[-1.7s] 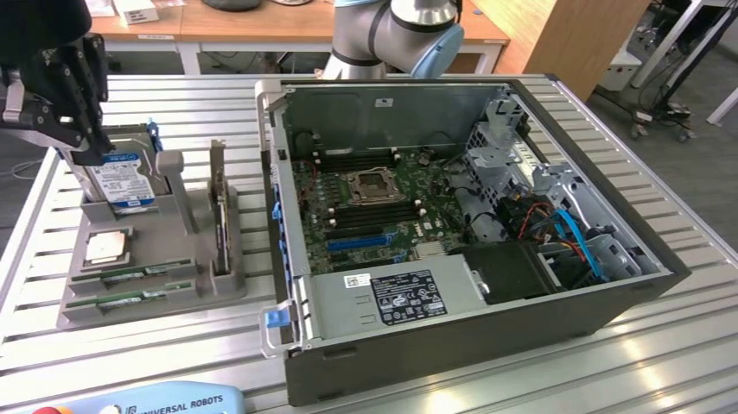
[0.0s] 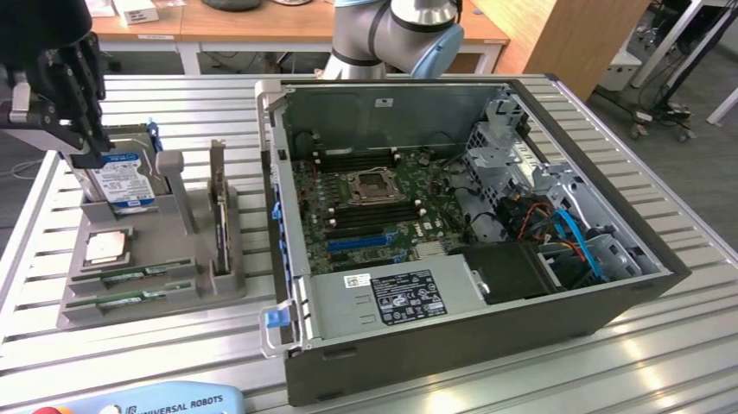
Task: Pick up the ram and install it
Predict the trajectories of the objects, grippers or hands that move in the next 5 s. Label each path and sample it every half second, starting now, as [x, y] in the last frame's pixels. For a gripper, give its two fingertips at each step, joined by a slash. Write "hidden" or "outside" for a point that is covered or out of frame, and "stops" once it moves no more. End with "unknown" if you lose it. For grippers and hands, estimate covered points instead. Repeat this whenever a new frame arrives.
gripper: [97, 150]/[91, 164] [98, 151]/[92, 166] [102, 158]/[96, 172] [105, 165]/[99, 179] [108, 171]/[103, 185] [111, 178]/[106, 192] [114, 184]/[109, 198] [117, 189]/[112, 203] [119, 194]/[115, 208] stops

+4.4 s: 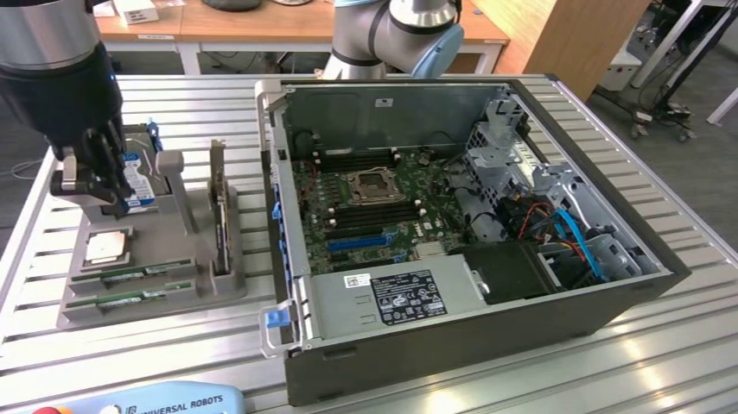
gripper: [120, 197]/[116, 210] [120, 198]/[117, 212] [119, 202]/[116, 217] [117, 208]/[115, 222] [116, 213]/[113, 228] [115, 218]/[112, 233] [114, 223]/[111, 238] [114, 223]/[111, 239] [115, 226]/[113, 242] [118, 231]/[116, 247] [121, 236]/[119, 251]

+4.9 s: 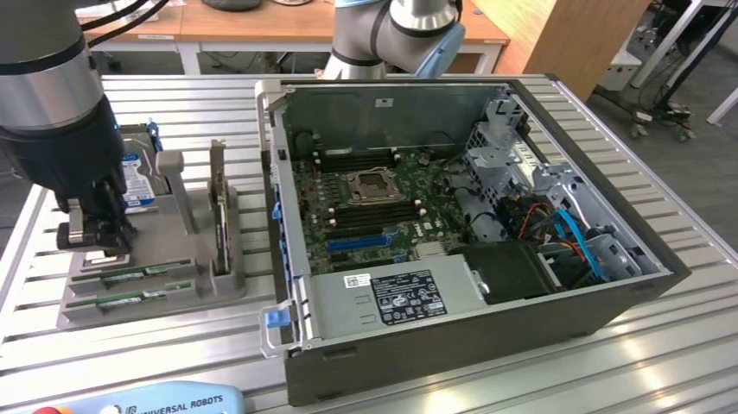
gripper: [121, 235]/[118, 251] [123, 240]/[121, 255] [126, 244]/[123, 259] [128, 249]/[126, 264] [130, 253]/[128, 268] [132, 256]/[130, 271] [133, 258]/[131, 273] stops

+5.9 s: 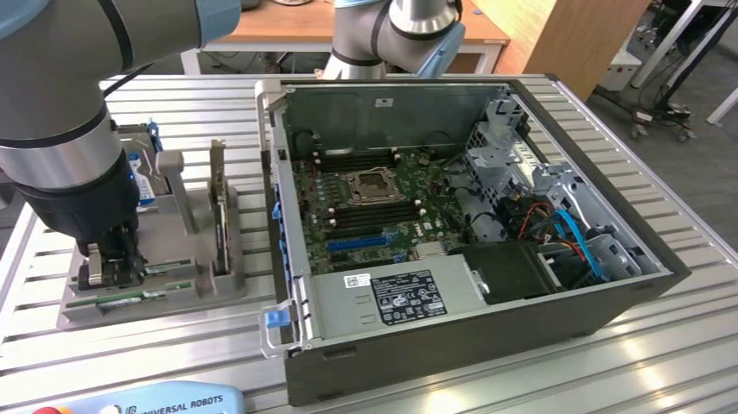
gripper: [133, 268]/[131, 283] [133, 268]/[131, 283] [133, 270]/[131, 285] [135, 273]/[133, 288] [137, 276]/[135, 291] [139, 280]/[137, 295] [141, 283]/[139, 297] stops

